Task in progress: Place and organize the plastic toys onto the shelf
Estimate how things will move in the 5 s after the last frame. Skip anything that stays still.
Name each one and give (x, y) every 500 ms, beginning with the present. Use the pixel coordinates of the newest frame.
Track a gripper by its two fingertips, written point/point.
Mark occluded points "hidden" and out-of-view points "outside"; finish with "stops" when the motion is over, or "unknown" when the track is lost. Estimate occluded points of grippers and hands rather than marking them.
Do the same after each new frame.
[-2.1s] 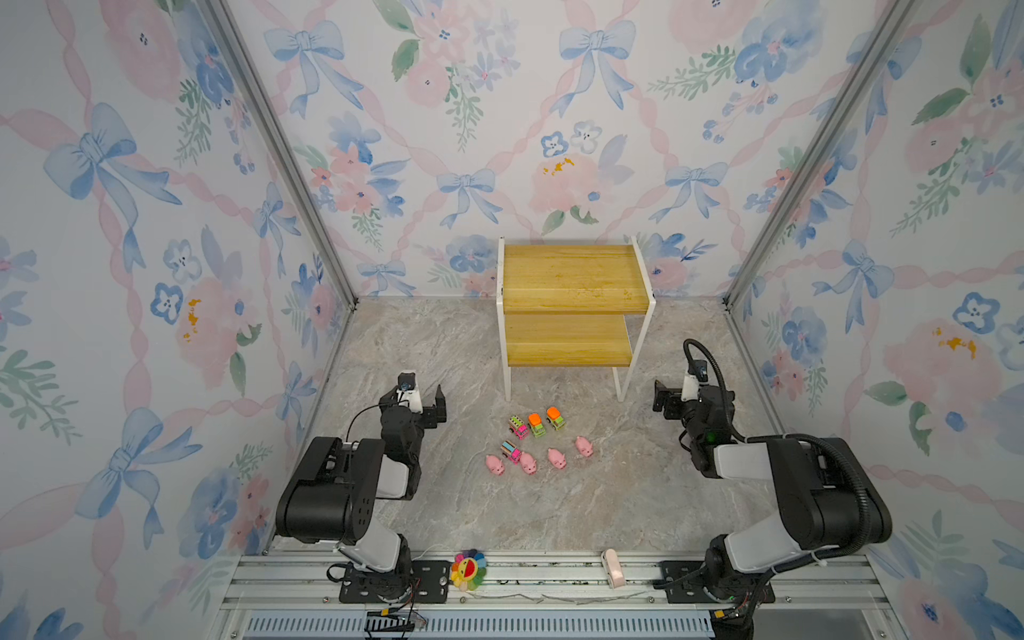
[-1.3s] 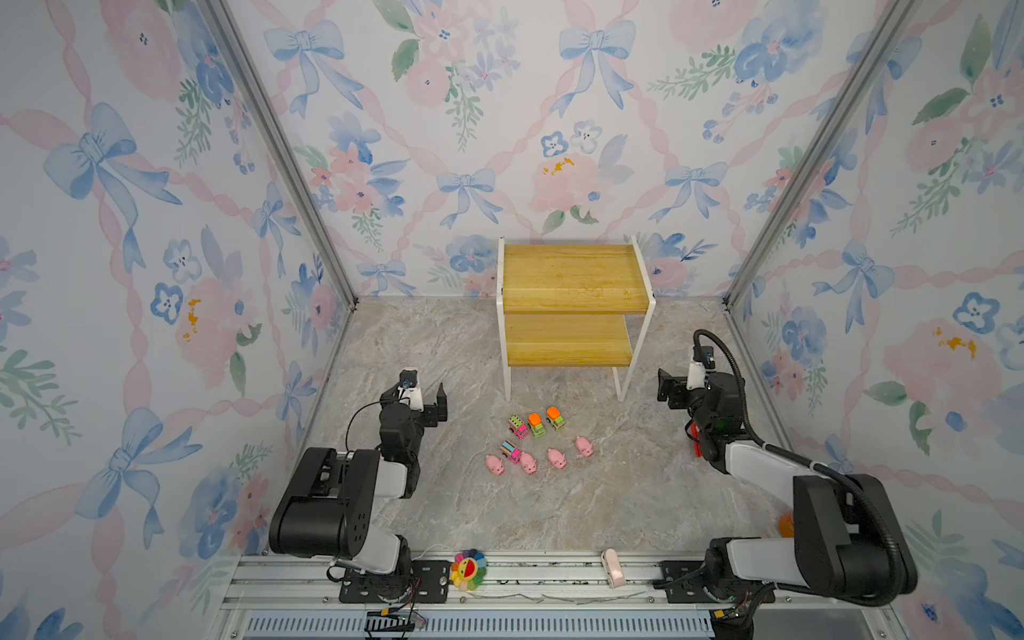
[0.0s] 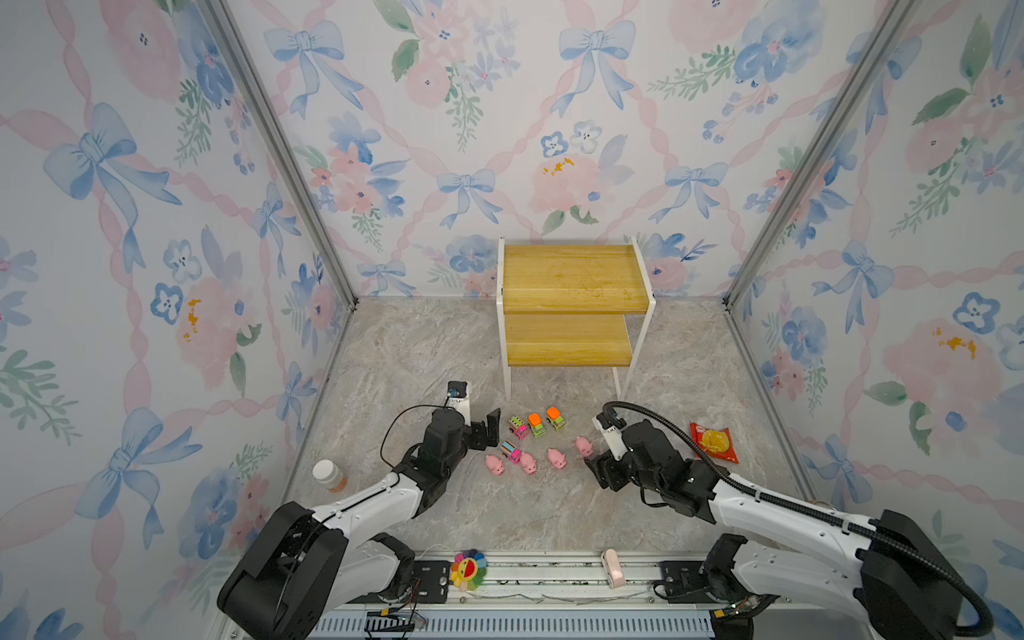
pink toy pig: (584, 446) (584, 446) (584, 446) (584, 446) (585, 446) (587, 446) (590, 443) (599, 418) (609, 377) (608, 348) (605, 341)
right gripper: (586, 459)/(610, 443) (586, 462)/(608, 446) (576, 454)/(600, 443) (573, 451)/(595, 442) (577, 451)/(594, 443) (581, 450)/(594, 444) (585, 448)/(597, 442) (594, 424)/(607, 418) (602, 383)/(617, 378) (602, 354)/(616, 351) (598, 346)/(613, 344)

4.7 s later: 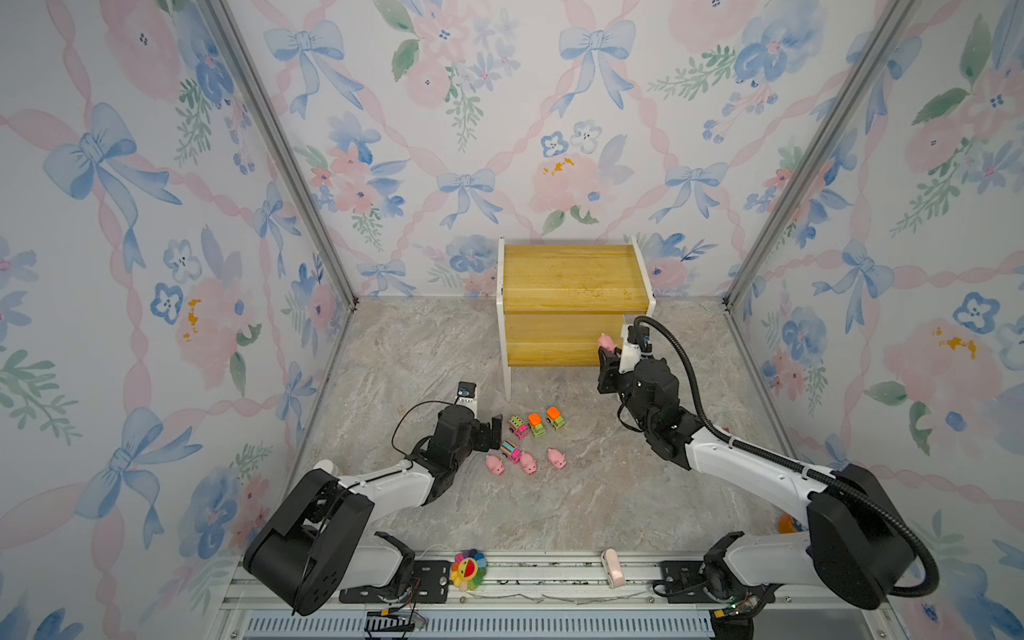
right gripper: (600, 349)/(614, 347) (600, 345)/(615, 343) (604, 343)/(619, 343) (602, 344)/(616, 344) (600, 345)/(615, 345) (599, 346)/(613, 346) (594, 348)/(615, 346) (594, 353)/(621, 352) (610, 375)/(640, 371) (598, 434)/(622, 422) (570, 461)/(591, 447)

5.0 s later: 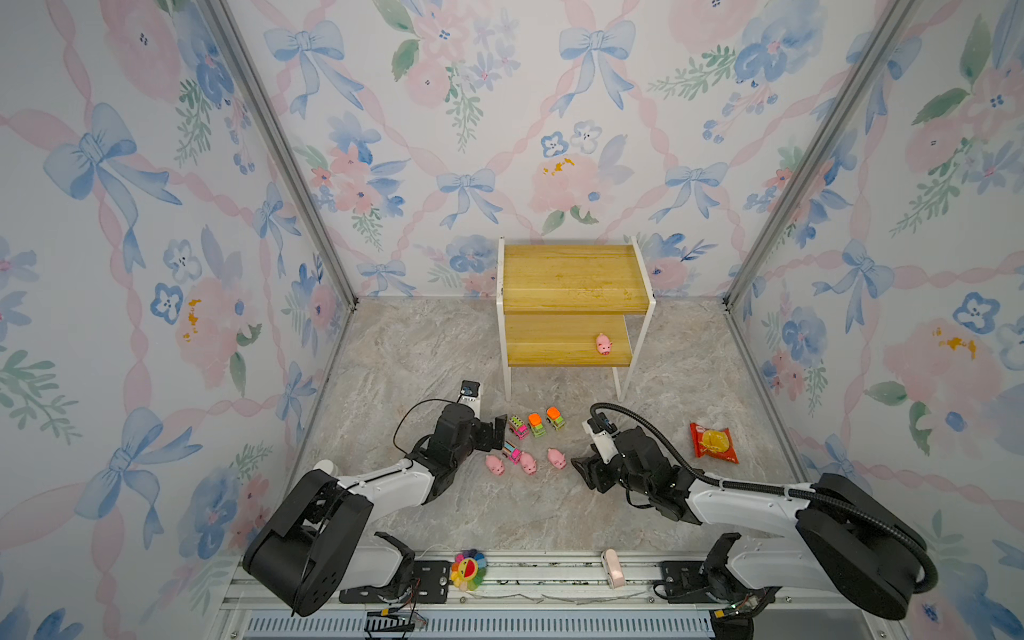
pink toy pig: (557, 458) (557, 458) (557, 458) (557, 458) (557, 456) (558, 456) (557, 441) (555, 386) (570, 358) (575, 348) (572, 347)
right gripper: (571, 461)/(592, 446) (555, 467)/(574, 451) (548, 463)/(567, 450) (549, 462)/(565, 451) (550, 461)/(563, 451) (552, 461)/(565, 453) (551, 446)/(565, 438) (547, 391)/(563, 383) (562, 364)/(576, 358) (567, 353)/(582, 350) (565, 352)/(580, 349)

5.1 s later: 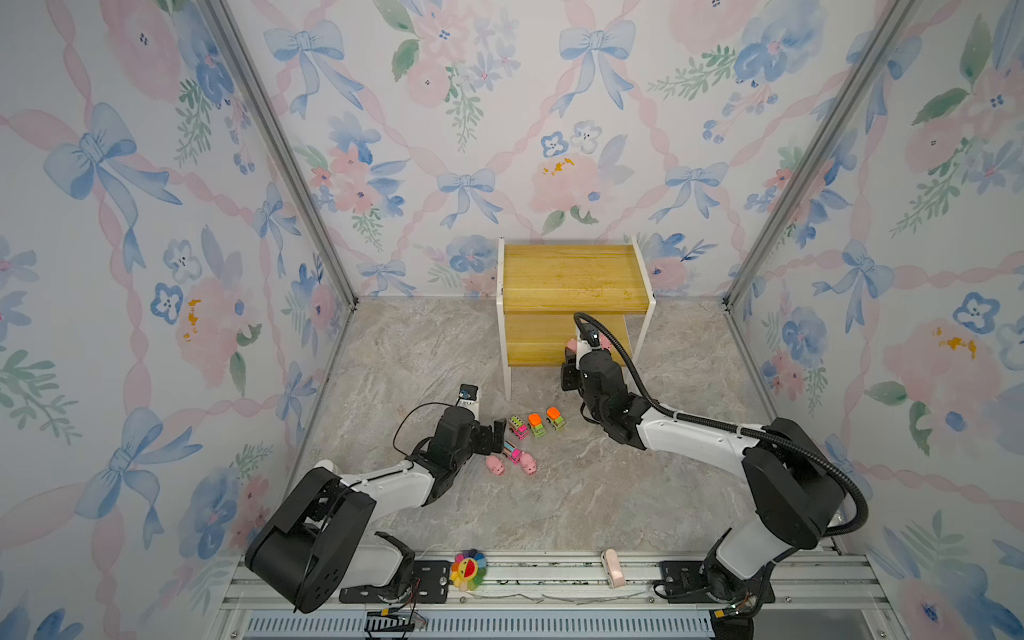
right gripper: (565, 352)/(579, 349) (563, 350)/(578, 347) (563, 350)/(578, 349) (560, 351)/(581, 349) (561, 357)/(587, 355) (576, 382)/(602, 376) (586, 439)/(609, 426) (564, 471)/(584, 455) (542, 471)/(561, 455) (520, 472)/(538, 456) (524, 465)/(538, 454)

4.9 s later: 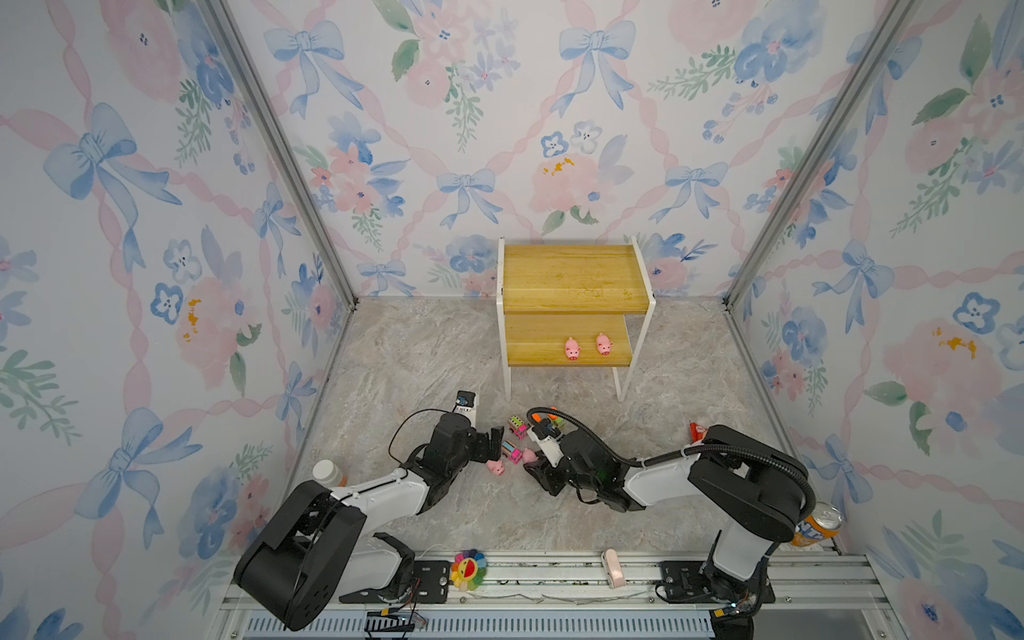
pink toy pig: (530, 459) (533, 458) (534, 446) (534, 400) (544, 363) (548, 351) stops
right gripper: (523, 466)/(538, 454) (526, 464)/(539, 454) (530, 454)/(541, 443) (529, 408)/(542, 398) (537, 369)/(552, 361) (540, 358)/(555, 352) (539, 355)/(554, 350) (539, 351)/(554, 348) (538, 350)/(553, 347) (535, 351)/(554, 347) (535, 354)/(561, 349)

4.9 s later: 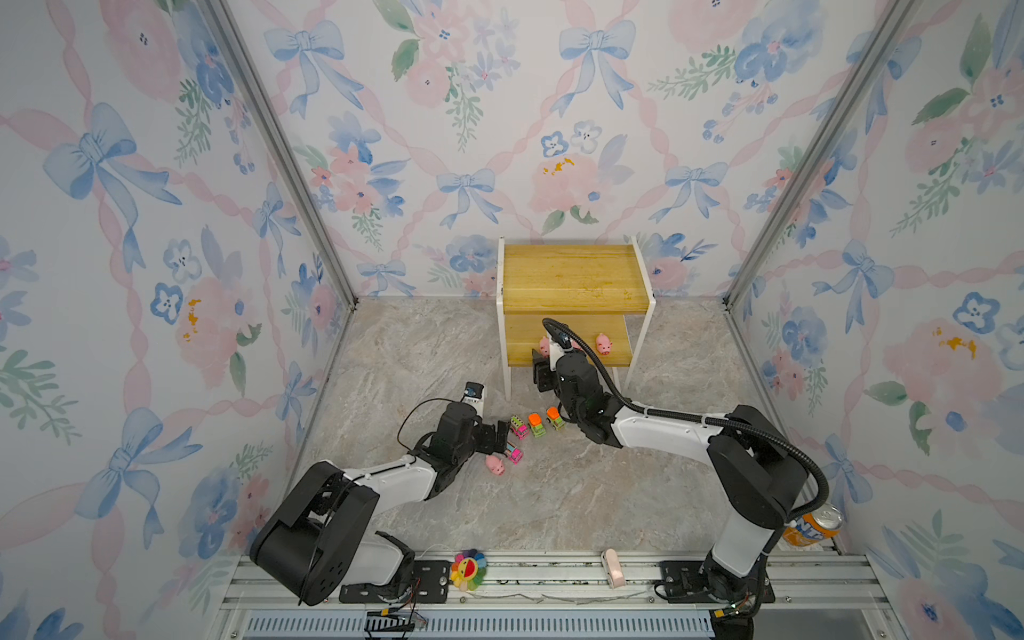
pink toy pig: (494, 464) (494, 464) (494, 464) (494, 464) (494, 464) (494, 464) (494, 464) (493, 463) (493, 461) (493, 458) (501, 424)
left gripper: (480, 413)/(510, 421) (480, 413)/(510, 421) (476, 412)/(506, 420) (465, 409)/(494, 417) (458, 413)/(486, 421) stops
right gripper: (533, 352)/(558, 347) (546, 363)/(573, 357) (551, 398)/(576, 387) (525, 451)/(544, 433) (498, 480)/(514, 459) (489, 478)/(505, 457) (484, 475)/(500, 456) (487, 471)/(499, 456) (489, 469)/(499, 456) (490, 466)/(499, 453) (496, 432)/(507, 419)

